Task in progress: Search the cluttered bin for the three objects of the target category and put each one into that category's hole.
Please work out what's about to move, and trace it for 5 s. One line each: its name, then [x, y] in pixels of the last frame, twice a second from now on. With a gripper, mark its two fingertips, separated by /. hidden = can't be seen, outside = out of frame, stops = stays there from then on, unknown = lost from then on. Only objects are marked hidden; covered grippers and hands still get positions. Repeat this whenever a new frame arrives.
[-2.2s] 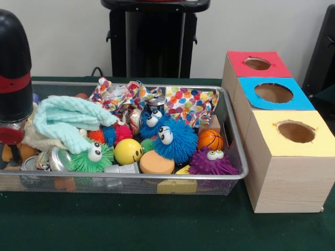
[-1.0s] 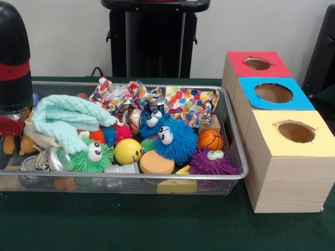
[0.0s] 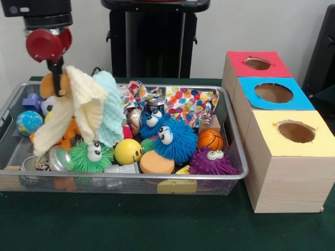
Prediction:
brown plush toy: [56, 85] [114, 80] [157, 80] [162, 93] [154, 104] [140, 109] [145, 111] [141, 112] [130, 131] [126, 138] [126, 138]
cream cloth: [72, 107] [132, 104] [170, 106] [178, 119] [174, 129] [162, 133] [160, 135] [156, 137] [152, 140] stops
mint green cloth: [106, 109] [136, 117] [130, 116] [131, 116] [131, 116] [131, 116] [131, 116] [130, 116] stops
gripper: [64, 94]/[64, 95] [120, 87]/[120, 87] [166, 88]/[166, 88] [175, 100]/[175, 99] [164, 113]/[164, 113] [148, 116]/[148, 116] [152, 119]/[152, 119] [148, 116]/[148, 117] [141, 99]/[140, 101] [136, 79]/[134, 78] [140, 82]/[137, 83]

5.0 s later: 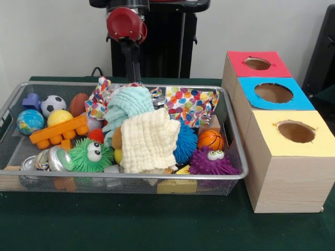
brown plush toy: [126, 138] [126, 138] [126, 138] [126, 138] [126, 138] [126, 138] [126, 138] [126, 138] [126, 138] [126, 138] [132, 130]
gripper: [138, 79]/[135, 79] [141, 97]/[138, 100] [126, 103]/[121, 111] [107, 106]/[103, 114] [100, 114]/[95, 122] [98, 121]/[94, 128] [109, 123]/[108, 130] [117, 128]/[118, 134] [119, 131]/[122, 138] [120, 131]/[123, 137] [131, 126]/[131, 126]

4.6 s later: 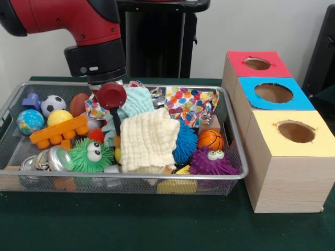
brown plush toy: [127, 138] [135, 127] [133, 102] [121, 120] stops
cream cloth: [150, 142] [152, 139] [146, 131] [144, 140] stops
gripper: [124, 132]/[125, 133] [134, 121]/[134, 121] [138, 93]/[138, 93] [156, 70]/[156, 70] [190, 60]/[190, 60] [194, 74]/[194, 74] [169, 94]/[169, 94] [135, 94]/[135, 94] [123, 95]/[124, 104] [124, 102]/[125, 111] [111, 111]/[110, 120]

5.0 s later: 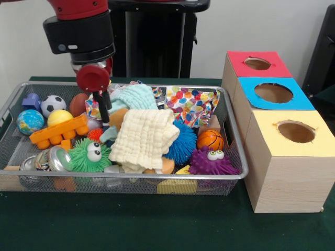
gripper: [110, 111]/[110, 120] [103, 117]/[101, 127] [108, 119]/[107, 129] [105, 117]/[104, 128] [102, 115]/[101, 126] [110, 111]/[110, 122] [119, 108]/[118, 119] [123, 104]/[122, 116] [120, 103]/[118, 115] [117, 103]/[114, 115] [114, 95]/[111, 107]

